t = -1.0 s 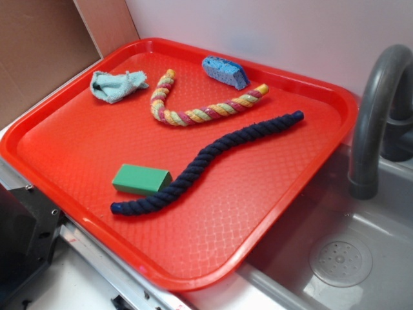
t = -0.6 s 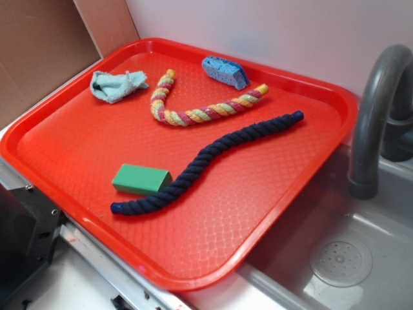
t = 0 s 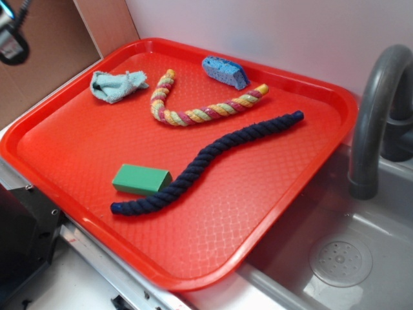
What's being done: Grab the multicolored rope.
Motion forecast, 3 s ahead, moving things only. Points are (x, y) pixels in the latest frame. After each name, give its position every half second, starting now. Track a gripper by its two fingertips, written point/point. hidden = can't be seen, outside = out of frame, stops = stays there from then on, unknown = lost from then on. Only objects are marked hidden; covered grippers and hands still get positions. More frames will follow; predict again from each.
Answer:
multicolored rope: (196, 114) (196, 114) (196, 114) (196, 114) (196, 114) (194, 113) (171, 88)
robot's right gripper: (11, 20)/(24, 46) (107, 40)/(96, 75) (170, 73)/(150, 107) (195, 104)/(174, 136) (203, 112)/(186, 141) (203, 121)/(194, 137) (180, 110)/(175, 125)

